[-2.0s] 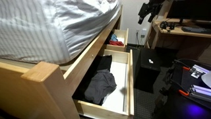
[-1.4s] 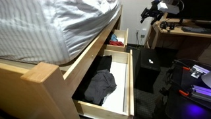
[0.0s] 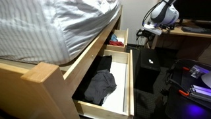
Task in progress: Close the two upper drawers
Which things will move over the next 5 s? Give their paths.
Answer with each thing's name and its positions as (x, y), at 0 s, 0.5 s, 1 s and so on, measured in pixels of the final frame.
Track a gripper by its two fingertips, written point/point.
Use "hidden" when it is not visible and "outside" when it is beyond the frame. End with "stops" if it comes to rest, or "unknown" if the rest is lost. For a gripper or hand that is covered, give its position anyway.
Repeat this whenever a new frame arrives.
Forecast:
wooden drawer with red and blue clothes: (117, 40) (117, 40) (117, 40) (117, 40) (117, 40) (117, 40) (117, 40) (117, 40) (115, 40) (111, 39) (109, 39)
gripper: (145, 43)/(137, 40) (147, 44)/(139, 42) (158, 39)/(149, 38) (152, 41)/(144, 38) (151, 40)/(144, 38) (147, 45)/(140, 44) (146, 46)/(138, 45) (137, 49)/(130, 48) (133, 45)/(126, 43) (127, 46)/(121, 43) (126, 47)/(121, 44)

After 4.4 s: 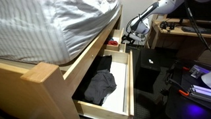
wooden drawer with red and blue clothes: (112, 39) (109, 39) (109, 39) (106, 39) (104, 39) (102, 38) stops
gripper: (128, 45)/(122, 43) (127, 46)/(121, 43) (123, 50)/(117, 48) (119, 46)/(113, 44) (116, 44)/(111, 41) (117, 44)/(111, 42) (124, 42)/(117, 40) (129, 36)/(122, 36) (129, 38)/(122, 38) (138, 45)/(130, 45) (145, 48)/(137, 49)

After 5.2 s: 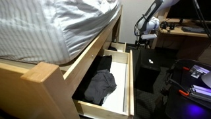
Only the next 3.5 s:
wooden drawer with dark clothes: (107, 83) (107, 83) (102, 83) (99, 82) (93, 81) (86, 80) (79, 79) (75, 78)
gripper: (145, 48)/(138, 49) (143, 51)/(136, 53) (138, 59)/(131, 62) (137, 58)/(130, 62) (129, 63)/(122, 65) (120, 61)/(115, 64) (112, 59)/(107, 63) (112, 60)/(107, 64)

